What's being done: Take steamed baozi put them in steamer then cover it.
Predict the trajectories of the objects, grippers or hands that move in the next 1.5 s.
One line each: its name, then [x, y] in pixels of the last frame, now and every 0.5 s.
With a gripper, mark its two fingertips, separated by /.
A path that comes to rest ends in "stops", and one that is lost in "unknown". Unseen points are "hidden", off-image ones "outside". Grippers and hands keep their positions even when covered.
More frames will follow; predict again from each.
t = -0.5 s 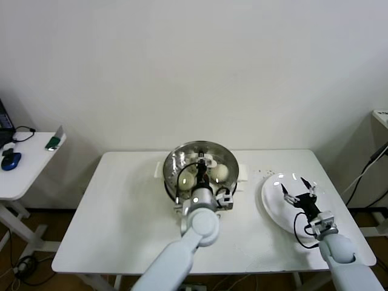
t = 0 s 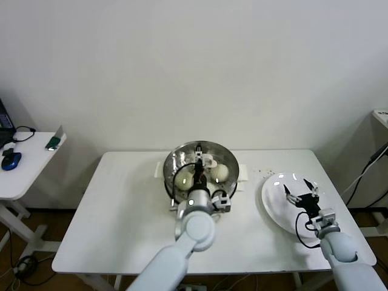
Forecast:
robot's left gripper: [199, 144]/[200, 157] [193, 143]/[196, 161] [162, 146]/[172, 164] [118, 166]/[142, 177]

